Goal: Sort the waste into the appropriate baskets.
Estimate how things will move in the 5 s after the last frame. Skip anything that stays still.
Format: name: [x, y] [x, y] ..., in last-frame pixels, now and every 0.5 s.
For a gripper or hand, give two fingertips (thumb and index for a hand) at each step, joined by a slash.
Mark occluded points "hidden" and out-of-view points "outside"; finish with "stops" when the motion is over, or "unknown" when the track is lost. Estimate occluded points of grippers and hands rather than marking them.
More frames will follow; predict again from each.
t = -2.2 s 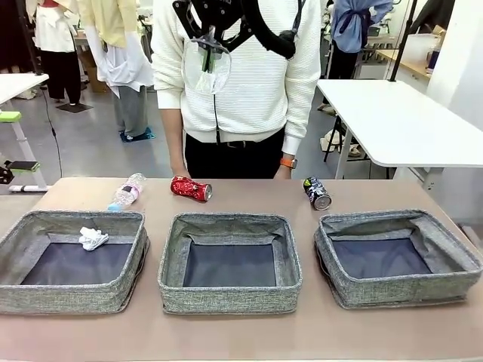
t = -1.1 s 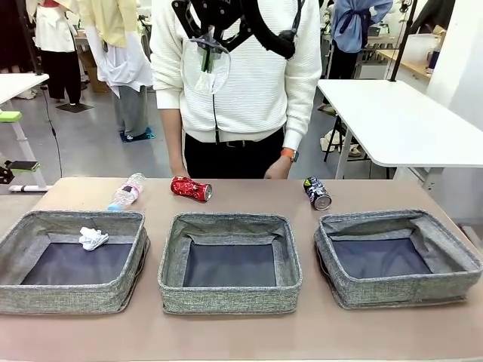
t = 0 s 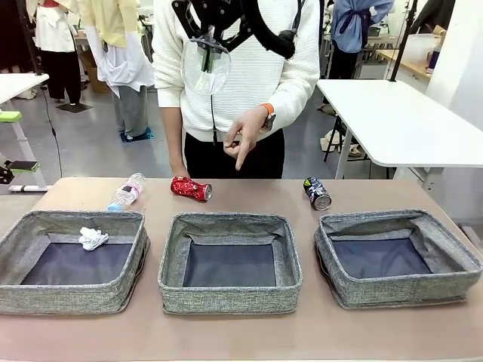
clear plastic cup: [205, 66] [209, 101] [223, 185] [231, 226] [215, 231] [199, 252] stops
hand on the left: [189, 185]/[183, 195] [189, 185]/[183, 195] [189, 185]/[183, 195] [189, 185]/[183, 195] [189, 185]/[183, 195] [187, 185]/[181, 195] [181, 185]/[174, 196] [175, 184]/[169, 195] [174, 185]/[168, 195] [177, 184]/[171, 195] [185, 179]/[179, 191]
hand on the right: [226, 146]/[238, 170] [228, 145]/[240, 169] outside outside outside outside [238, 157]/[243, 164] [265, 183]/[270, 194] [258, 185]/[263, 196] [263, 185]/[267, 196] [266, 186]/[270, 197]
robot's right gripper: [208, 68]/[207, 68] [211, 95]/[211, 95] [223, 201]/[222, 201] [235, 212]/[219, 211] [243, 213]/[216, 210] [249, 212]/[209, 206] [251, 192]/[217, 163] [354, 181]/[354, 134] [361, 188]/[366, 141] [358, 186]/[362, 139] [358, 186]/[362, 140]

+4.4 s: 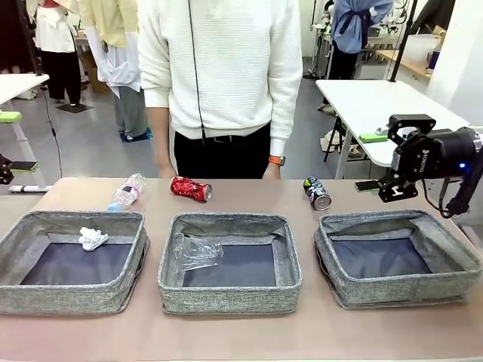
hand on the left: [176, 185]/[170, 195] [183, 180]/[178, 192] [191, 171]/[185, 185] [201, 144]/[191, 164] [205, 140]/[192, 161] stops
robot's left gripper: [22, 121]/[39, 164] [22, 121]/[39, 164] [22, 121]/[39, 164] [22, 121]/[39, 164] [22, 121]/[39, 164] [52, 131]/[63, 164] [131, 178]/[134, 174] [138, 199]/[149, 170] [162, 164]/[165, 130] [157, 169]/[164, 135] [178, 172]/[189, 143]

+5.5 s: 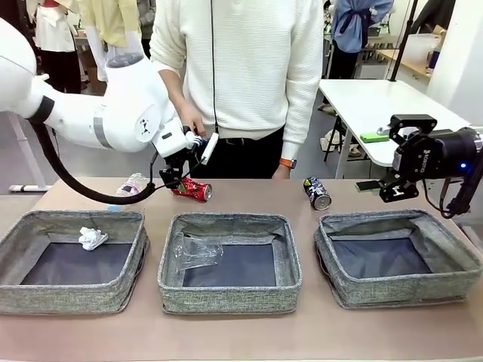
crushed red can: [191, 189] [191, 189] [191, 189] [190, 190] [188, 191] [188, 192] [209, 160] [221, 140] [210, 147] [199, 157] [165, 154]
hand on the left: [205, 139]/[192, 160] [205, 139]/[192, 160] [205, 139]/[192, 160] [206, 139]/[193, 160] [205, 139]/[193, 160] [202, 139]/[190, 160] [193, 149]/[193, 168] [180, 175]/[175, 188] [172, 182]/[166, 194] [168, 184]/[162, 196] [178, 185]/[172, 197]
hand on the right: [271, 186]/[275, 197] [270, 185]/[275, 196] [270, 185]/[275, 196] [270, 185]/[275, 196] [270, 184]/[275, 195] [269, 183]/[273, 195] [265, 183]/[269, 194] [254, 181]/[260, 193] [251, 182]/[256, 193] [253, 182]/[258, 193] [263, 184]/[268, 195]
robot's left gripper: [184, 188]/[197, 164] [191, 196]/[204, 174] [192, 199]/[206, 179] [194, 199]/[202, 189] [194, 200]/[199, 192] [194, 200]/[199, 193] [217, 175]/[221, 167] [231, 152]/[243, 135] [224, 163]/[234, 146] [220, 171]/[211, 155] [199, 156]/[173, 143]

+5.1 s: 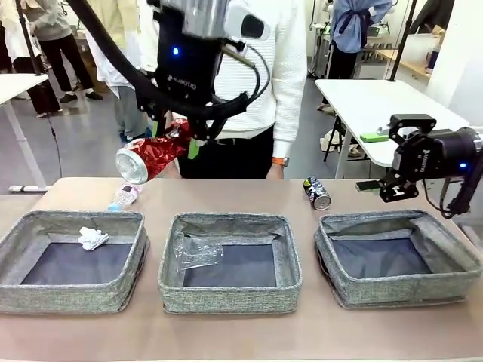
crushed red can: [156, 152] [175, 129] [193, 107] [208, 87] [203, 78] [199, 70] [196, 51] [196, 42] stops
hand on the right: [266, 184]/[270, 195] [267, 186]/[272, 197] [269, 187]/[273, 198] [270, 189]/[275, 199] [271, 189]/[275, 199] [271, 189]/[275, 199] [270, 188]/[275, 199] [270, 188]/[275, 198] [265, 182]/[269, 192] [272, 162]/[277, 172] [325, 165]/[353, 181]
robot's left gripper: [192, 155]/[164, 141] [195, 151]/[166, 137] [231, 135]/[192, 134] [239, 87]/[196, 95] [240, 89]/[197, 96] [235, 84]/[193, 91] [225, 47]/[183, 55] [229, 50]/[187, 57] stops

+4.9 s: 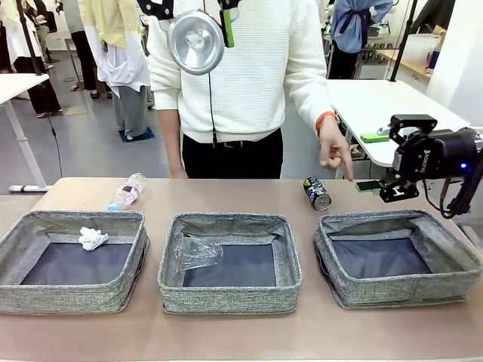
crushed red can: [196, 42] [201, 46] [232, 72] [304, 131] [375, 190] [370, 219] [369, 245] [374, 264] stops
hand on the left: [188, 186]/[182, 197] [188, 185]/[182, 196] [188, 185]/[182, 196] [188, 185]/[182, 196] [188, 185]/[182, 196] [187, 185]/[181, 196] [186, 185]/[180, 196] [185, 185]/[179, 196] [179, 184]/[173, 195] [171, 184]/[165, 195] [169, 184]/[162, 196]
hand on the right: [324, 164]/[352, 180] [328, 168]/[357, 185] [331, 171]/[360, 188] [330, 172]/[359, 190] [330, 173]/[358, 192] [330, 174]/[358, 192] [330, 174]/[358, 193] [326, 172]/[352, 190] [281, 172]/[295, 184] [259, 179]/[266, 190] [261, 181]/[266, 193]
robot's left gripper: [229, 50]/[186, 57] [228, 50]/[186, 57] [279, 95]/[240, 105] [379, 202]/[342, 207] [388, 182]/[359, 184] [405, 165]/[364, 172] [407, 156]/[361, 167] [398, 149]/[350, 161] [281, 116]/[236, 131] [160, 135]/[128, 171] [93, 130]/[92, 182]
robot's right gripper: [359, 186]/[363, 139] [359, 186]/[363, 139] [429, 178]/[437, 133] outside outside outside outside outside [453, 165]/[464, 119] [380, 163]/[380, 117] [371, 163]/[369, 118]

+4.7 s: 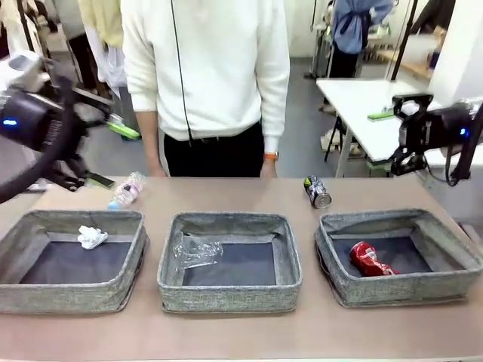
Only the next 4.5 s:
hand on the left: [168, 184]/[162, 195] [169, 185]/[163, 196] [180, 185]/[174, 196] [185, 184]/[179, 195] stops
hand on the right: [260, 181]/[266, 192] [261, 182]/[266, 193] [266, 181]/[272, 192] [275, 177]/[282, 186] [285, 155]/[285, 167] [290, 149]/[306, 162] [292, 146]/[315, 160] stops
robot's left gripper: [133, 138]/[114, 183] [82, 131]/[86, 184] [87, 133]/[87, 185] stops
robot's right gripper: [372, 163]/[371, 118] [370, 162]/[367, 117] [371, 162]/[368, 118] [371, 162]/[368, 118] [371, 162]/[368, 118] [371, 162]/[368, 118] [371, 162]/[368, 118] [362, 182]/[343, 149] [369, 174]/[335, 168] [368, 178]/[334, 173]

